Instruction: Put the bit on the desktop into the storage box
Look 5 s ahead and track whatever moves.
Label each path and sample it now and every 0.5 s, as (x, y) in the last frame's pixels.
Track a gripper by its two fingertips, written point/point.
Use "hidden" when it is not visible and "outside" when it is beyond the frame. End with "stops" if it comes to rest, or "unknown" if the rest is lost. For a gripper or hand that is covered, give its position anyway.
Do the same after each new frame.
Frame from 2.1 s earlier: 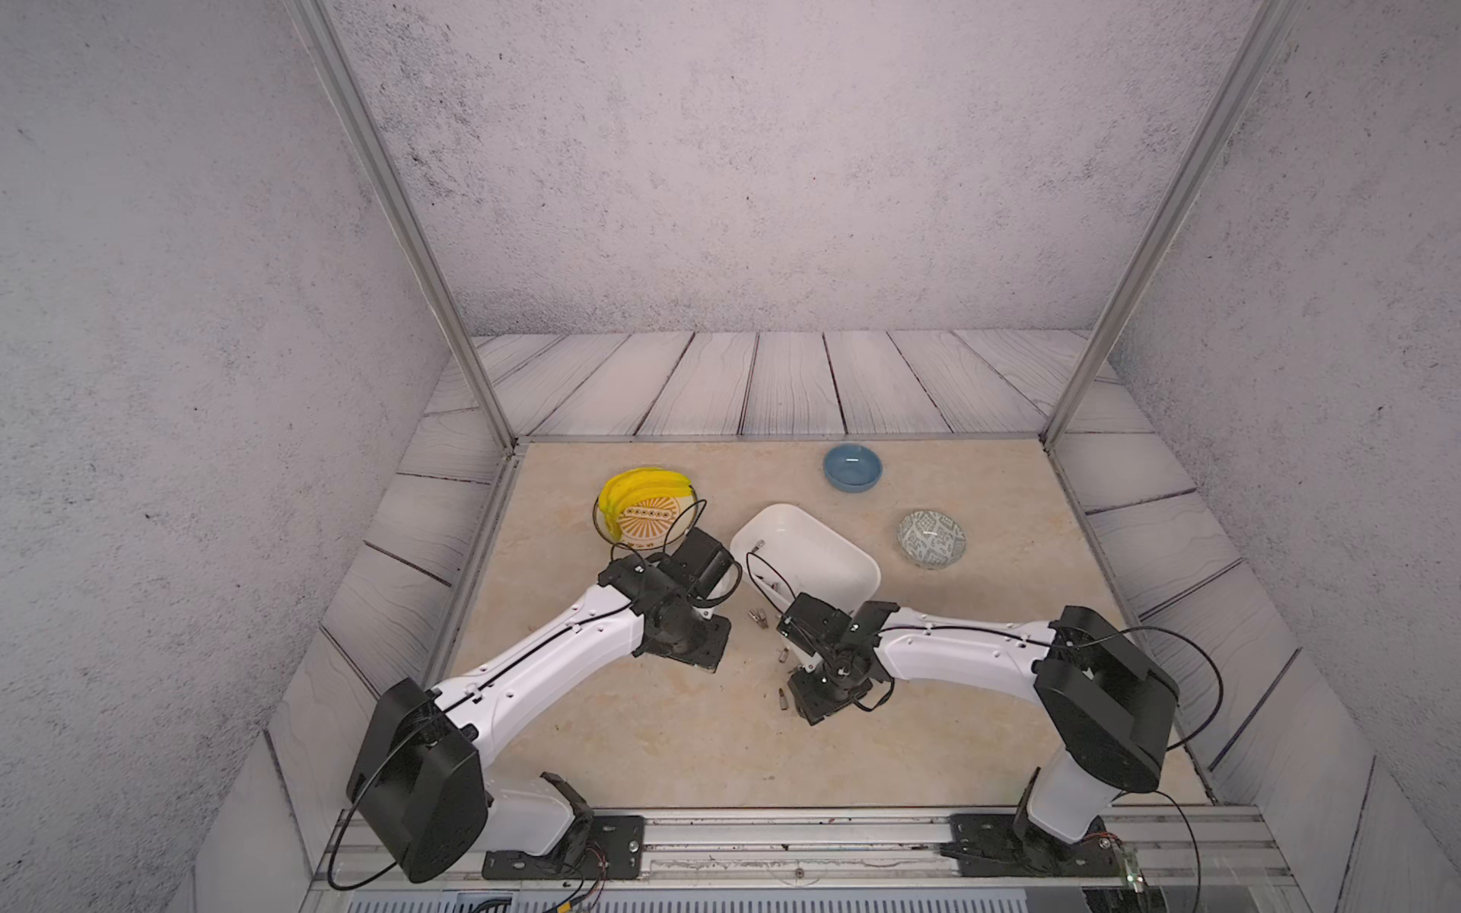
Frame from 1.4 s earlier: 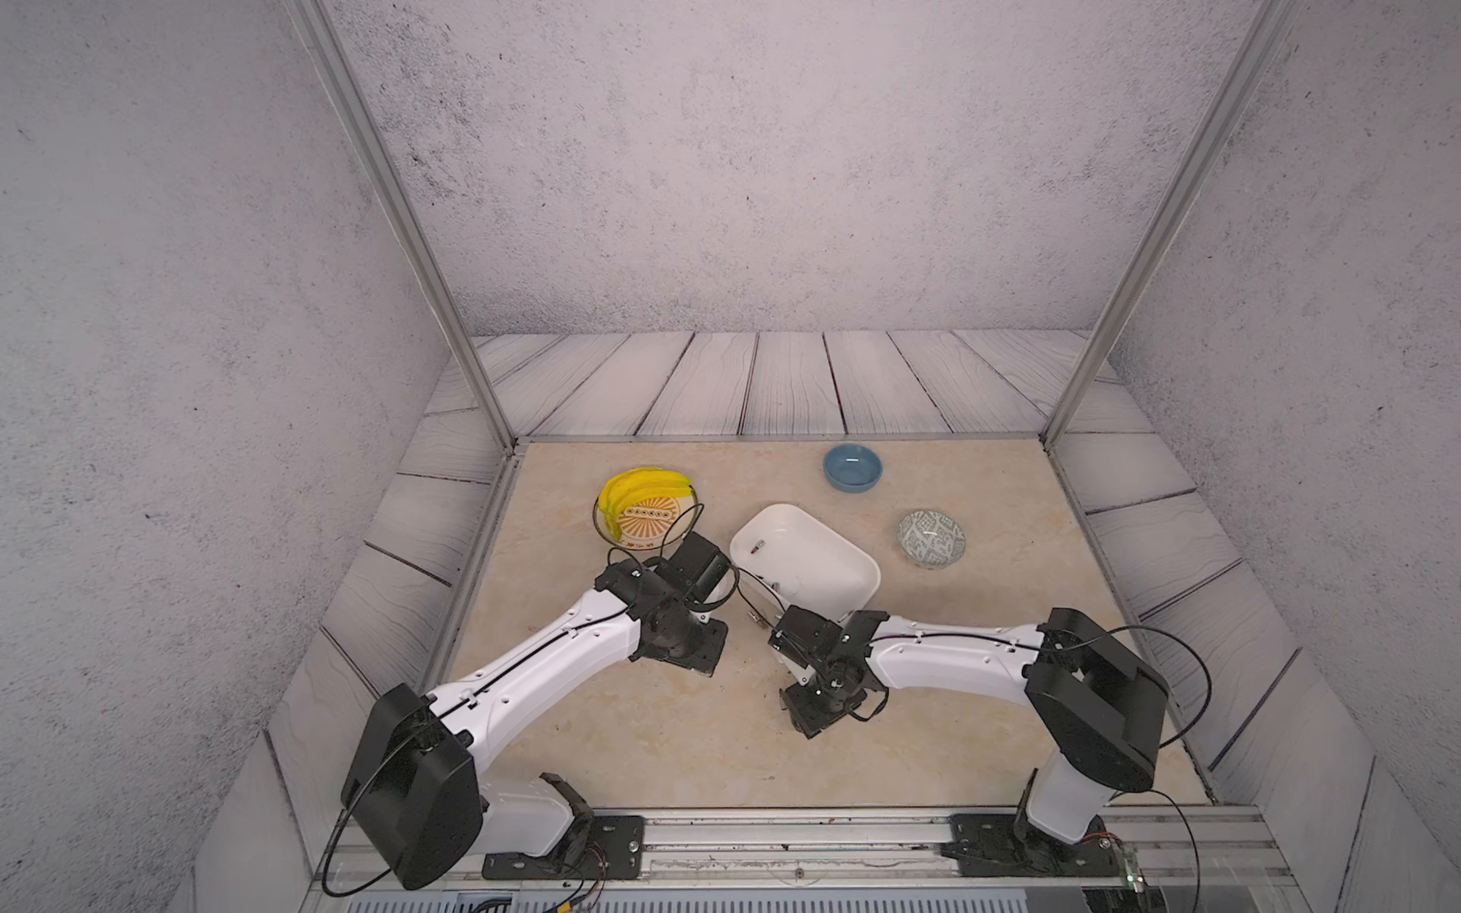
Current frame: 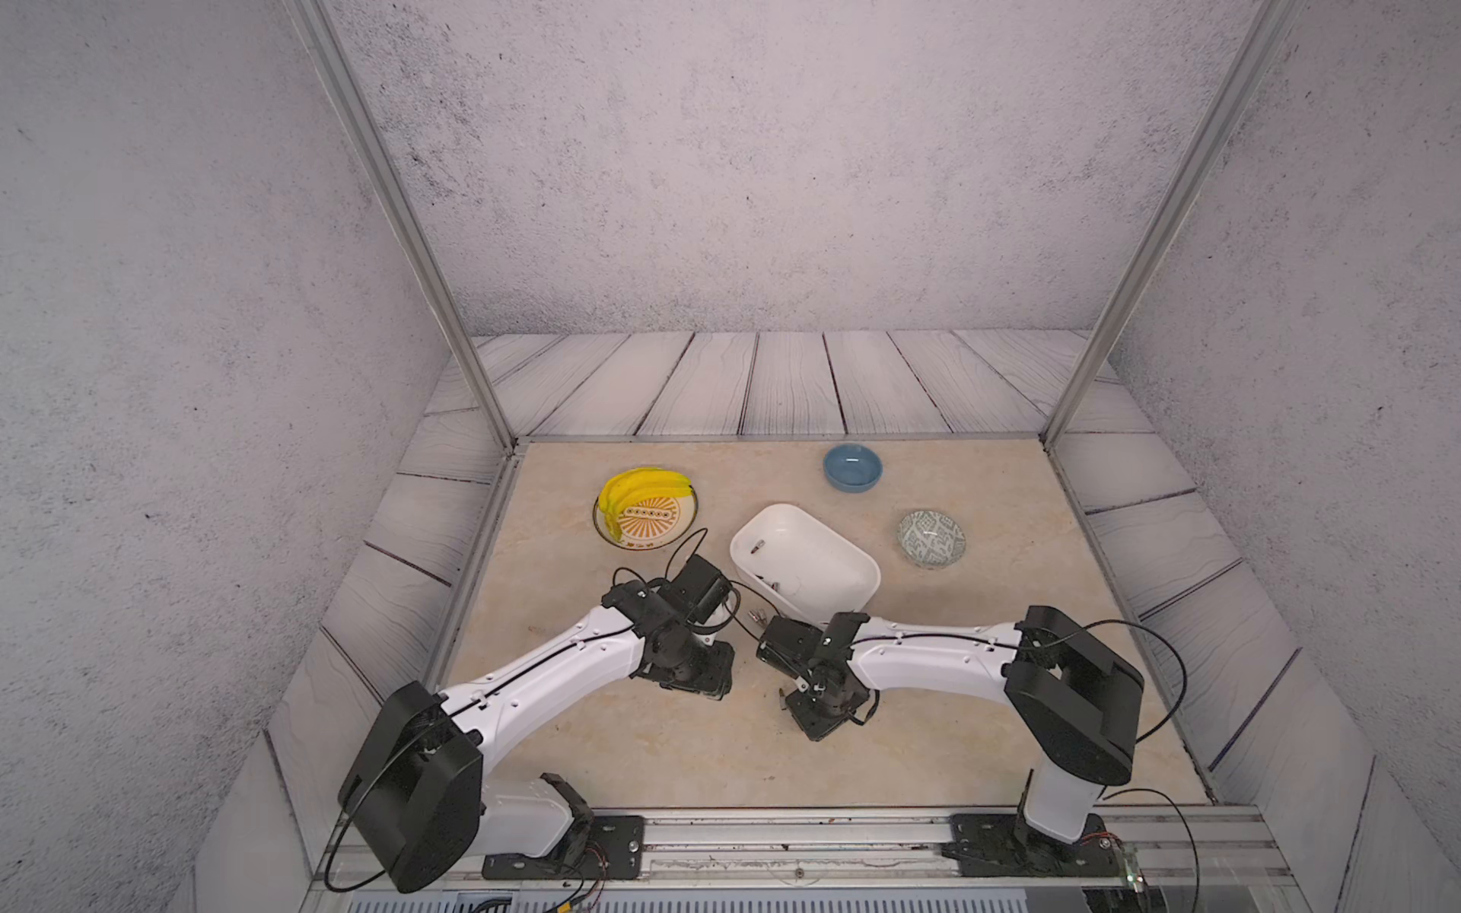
robot's left gripper: (701, 683)/(729, 688) (725, 695)/(754, 703) (732, 701)/(762, 707) (756, 692)/(785, 699) (771, 693)/(800, 701) (767, 699)/(793, 708) (772, 701)/(780, 704) (771, 702)/(778, 705) (761, 690)/(768, 692) (751, 671)/(758, 673) (743, 642)/(750, 644)
robot's right gripper: (817, 724)/(823, 720) (834, 698)/(841, 694) (862, 587)/(869, 585) (863, 570)/(869, 568) (867, 571)/(874, 570) (867, 571)/(873, 570) (863, 575)/(870, 574) (851, 583)/(857, 582) (837, 608)/(843, 607) (831, 619)/(837, 618) (827, 619)/(841, 615)

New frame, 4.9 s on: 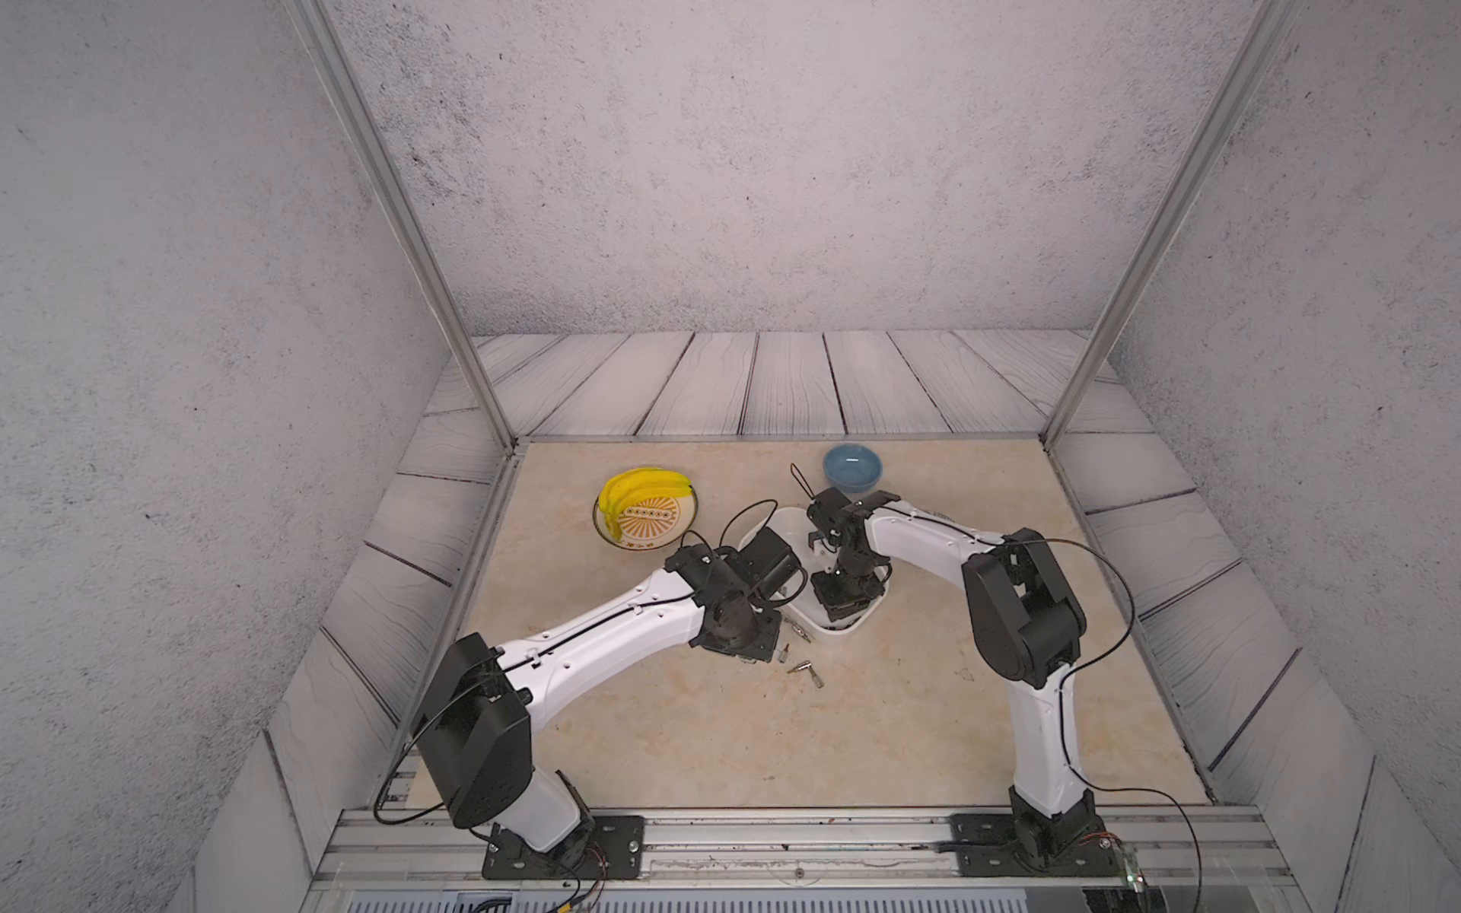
small metal bit: hidden hidden hidden hidden (817, 598) (812, 596) (799, 587) (786, 570) stops
small metal bit: hidden hidden (851, 600) (860, 586) (861, 584) (861, 584) hidden hidden (847, 557) stops
robot's left gripper: (746, 645)/(753, 647) (744, 625)/(751, 627) (782, 594)/(788, 596) (812, 585)/(818, 586) (813, 595)/(819, 597) (805, 591)/(828, 598) (727, 535)/(761, 540) (696, 617)/(729, 621) (692, 630)/(725, 634) stops
robot's right gripper: (831, 619)/(837, 617) (822, 596)/(840, 592) (884, 586)/(907, 581) (935, 629)/(961, 626) (928, 656)/(952, 654) (882, 682)/(904, 678) (825, 673)/(856, 665) (802, 641)/(832, 632) (809, 665)/(834, 652) (812, 678)/(834, 665) (813, 687)/(831, 676)

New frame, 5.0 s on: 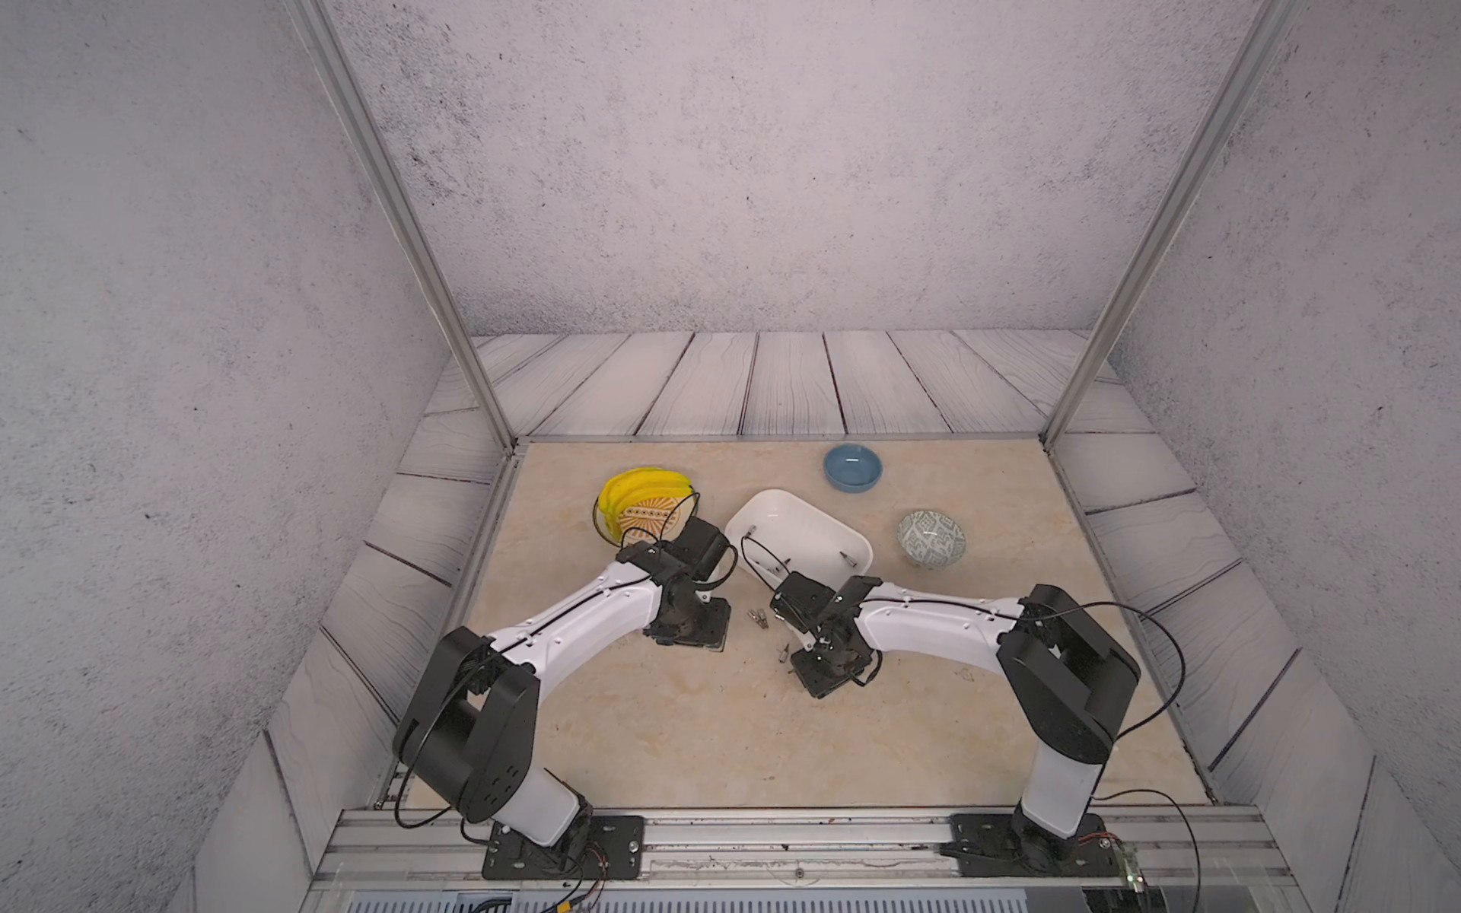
robot's left gripper: (689, 637)/(722, 641) (689, 638)/(722, 642) (689, 641)/(721, 644) (692, 641)/(723, 645) (698, 650)/(729, 654) (704, 651)/(735, 656) (723, 665)/(754, 673) (744, 665)/(774, 675) (769, 652)/(795, 669) (786, 653)/(809, 671) (794, 660)/(815, 677)
robot's right gripper: (813, 687)/(831, 676) (814, 686)/(825, 680) (818, 684)/(824, 680) (824, 603)/(830, 600) (833, 558)/(839, 555) (827, 577)/(832, 574) (827, 583)/(833, 581) (822, 586)/(839, 579) (849, 544)/(885, 535) (908, 549)/(952, 543) (915, 551)/(959, 546)

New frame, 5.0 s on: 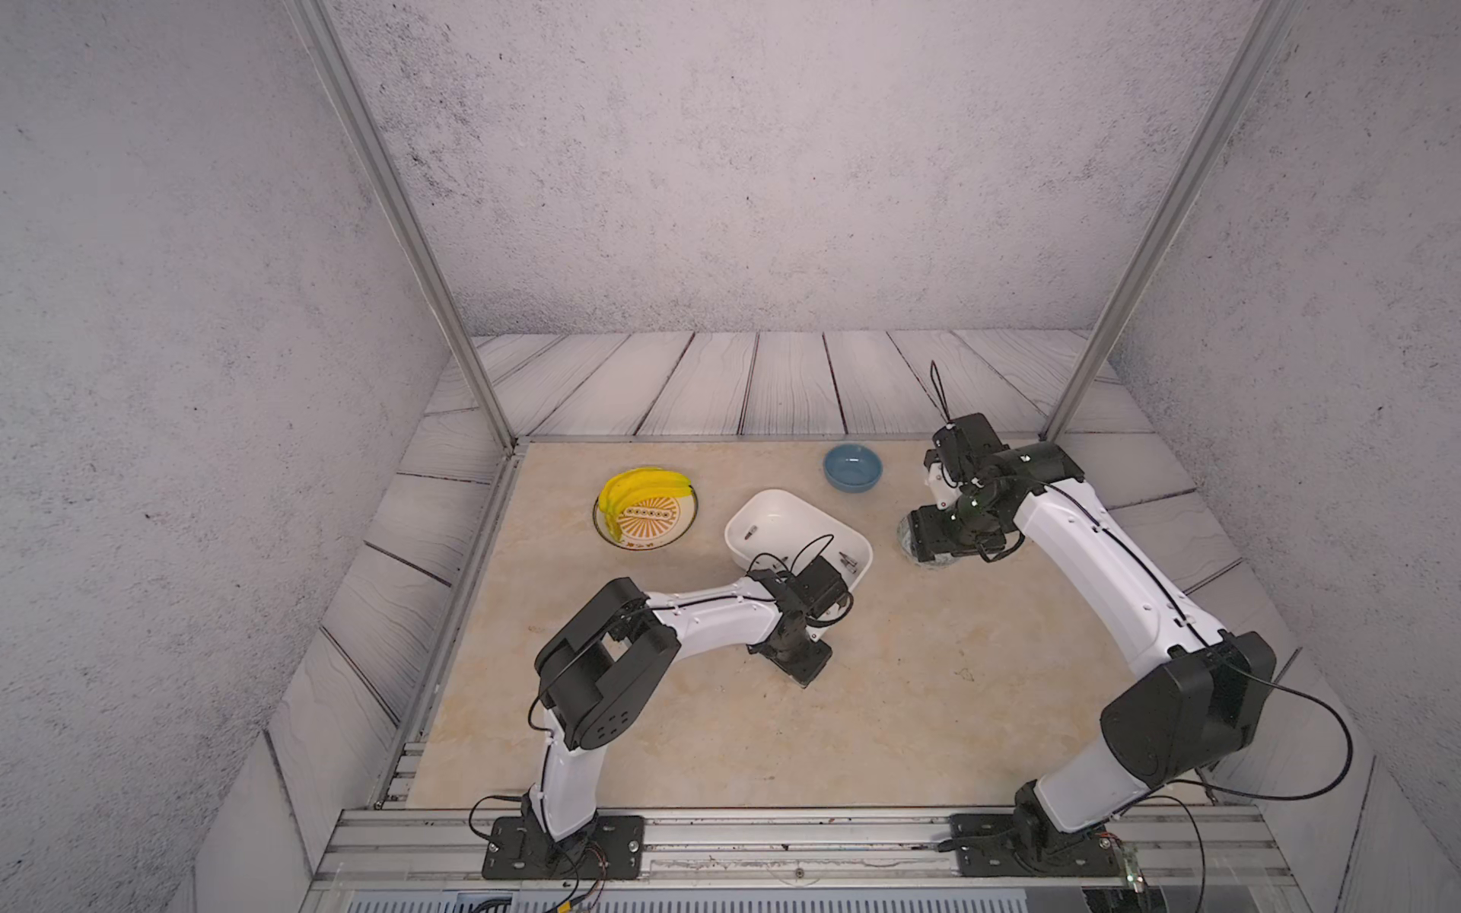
robot's left gripper: (794, 660)/(815, 677) (800, 663)/(809, 671) (804, 667)/(809, 672) (830, 614)/(836, 619) (801, 551)/(807, 555) (808, 557)/(813, 560) (808, 576)/(814, 579) (809, 579)/(816, 583) (805, 577)/(824, 586) (793, 526)/(818, 536) (732, 608)/(758, 617)
robot's right gripper: (915, 551)/(959, 546) (921, 551)/(966, 546) (925, 552)/(970, 548) (932, 562)/(979, 558) (951, 581)/(1000, 579) (957, 587)/(1007, 585) (957, 592)/(1006, 589) (957, 593)/(1006, 591) (948, 612)/(996, 610) (905, 632)/(948, 627) (814, 659)/(850, 644)

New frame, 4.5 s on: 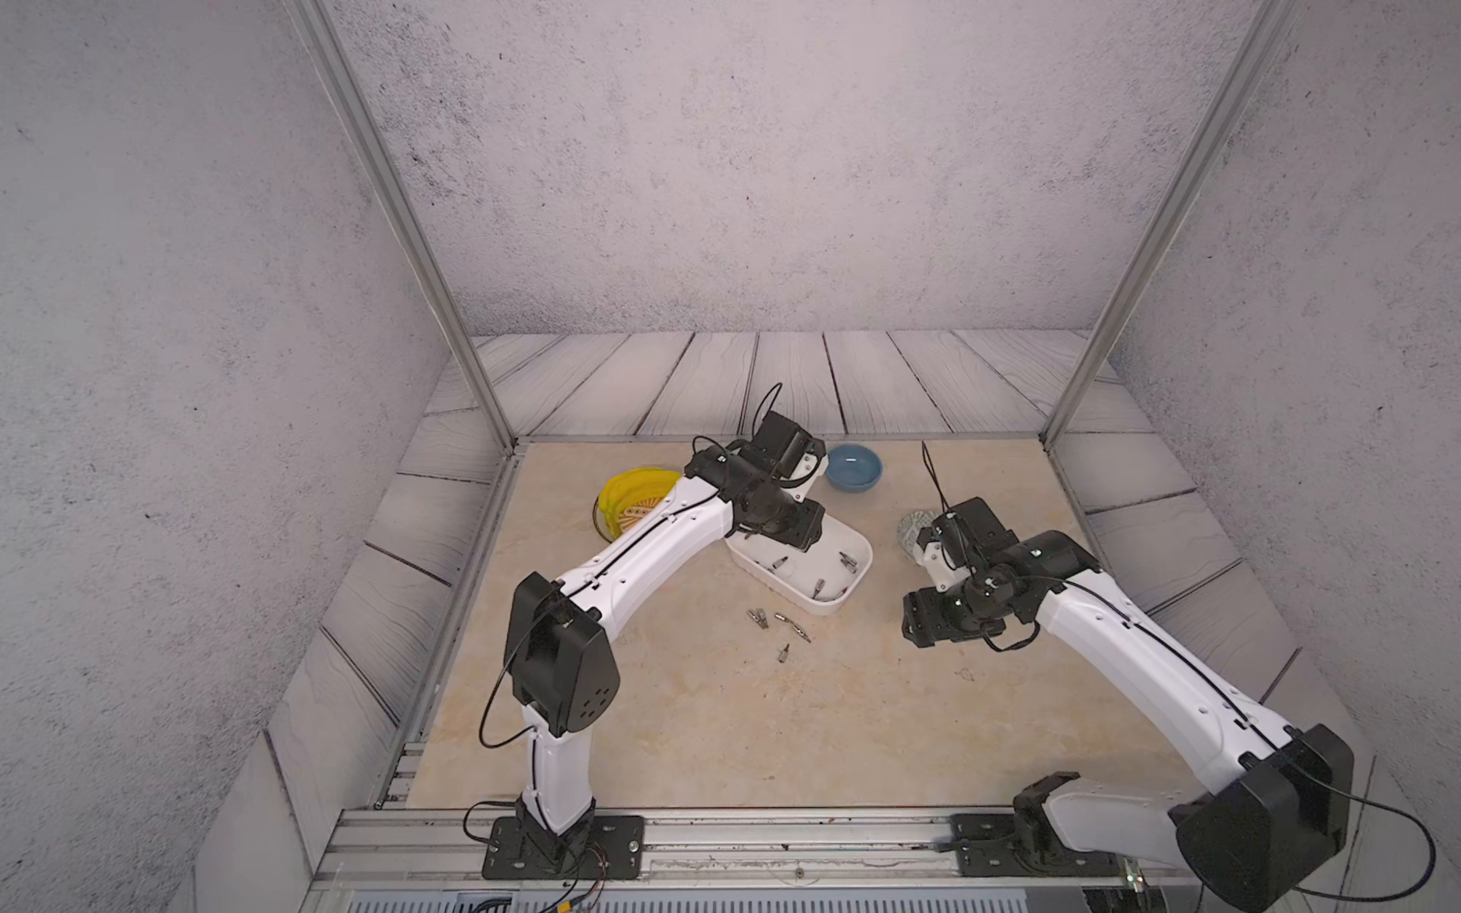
robot's left gripper: (793, 526)/(818, 537) (732, 608)/(758, 617) (687, 638)/(714, 644) (684, 644)/(712, 648) (686, 643)/(713, 648) (688, 644)/(716, 648) (690, 645)/(717, 650) (696, 650)/(723, 655) (702, 653)/(729, 659) (736, 658)/(762, 666) (748, 653)/(774, 662)
robot's right gripper: (905, 632)/(948, 627) (814, 659)/(850, 644) (785, 640)/(818, 625) (786, 635)/(811, 622) (790, 637)/(807, 628) (795, 632)/(800, 630) (793, 594)/(798, 591) (817, 550)/(822, 548) (814, 567)/(818, 566) (816, 580)/(820, 578) (816, 587)/(821, 585)

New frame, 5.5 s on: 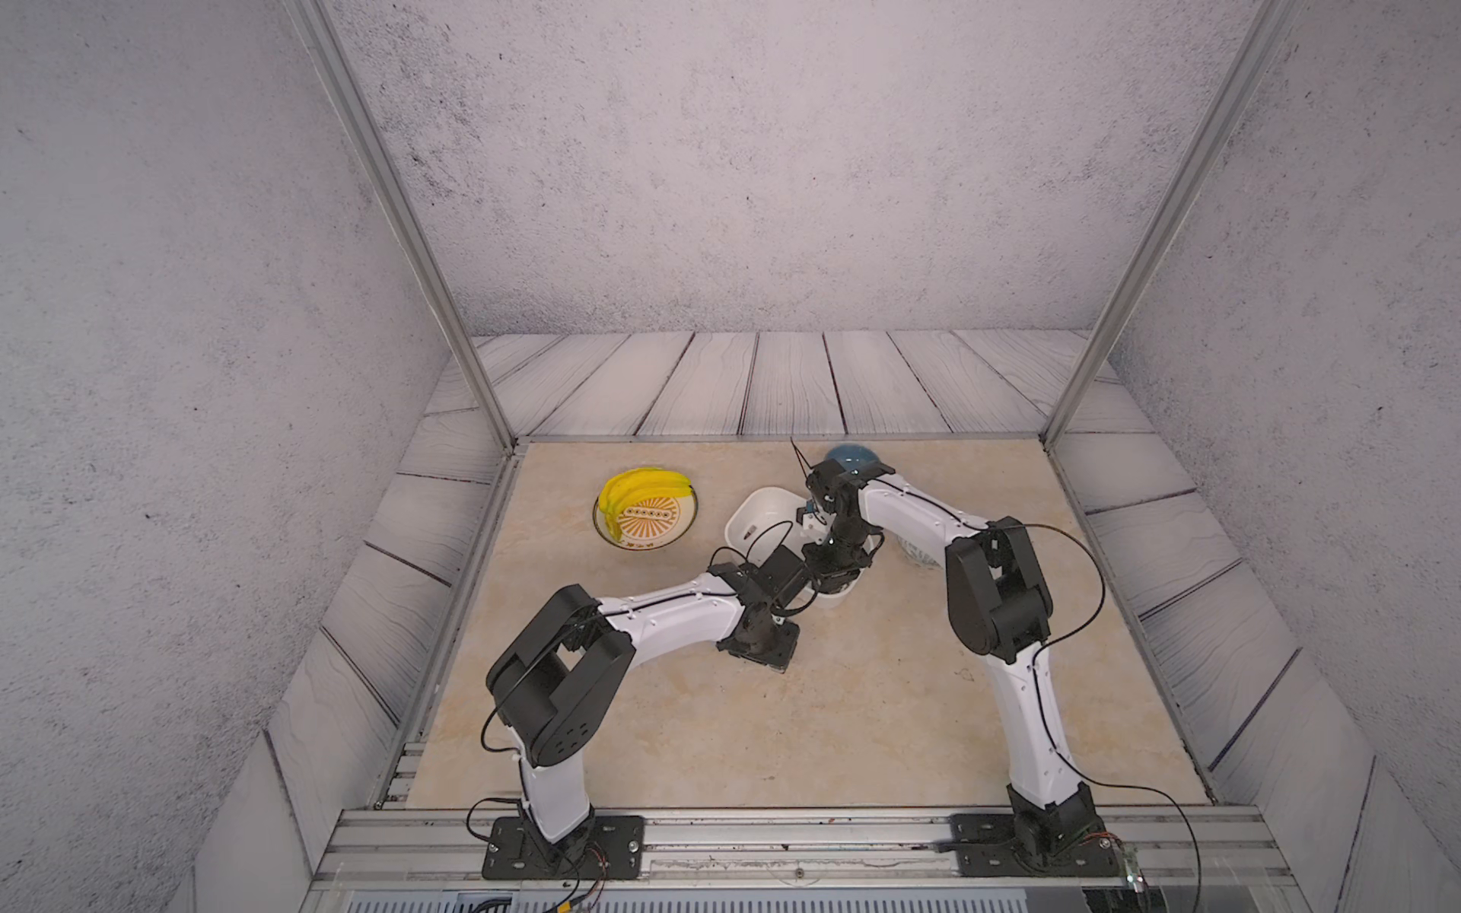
robot's left gripper: (760, 652)/(786, 661) (768, 647)/(793, 656) (771, 651)/(790, 659) (781, 654)/(786, 657) (785, 633)/(791, 635) (792, 559)/(797, 561) (785, 569)/(790, 570) (790, 574)/(797, 577) (783, 571)/(801, 578) (743, 571)/(771, 579) (733, 606)/(764, 614)
robot's right gripper: (814, 593)/(824, 590) (808, 596)/(831, 591) (818, 567)/(843, 562) (835, 556)/(861, 552) (855, 579)/(882, 575) (897, 638)/(928, 636) (903, 643)/(934, 642) (902, 644)/(933, 642) (903, 643)/(934, 642) (898, 642)/(928, 641) (886, 624)/(916, 622)

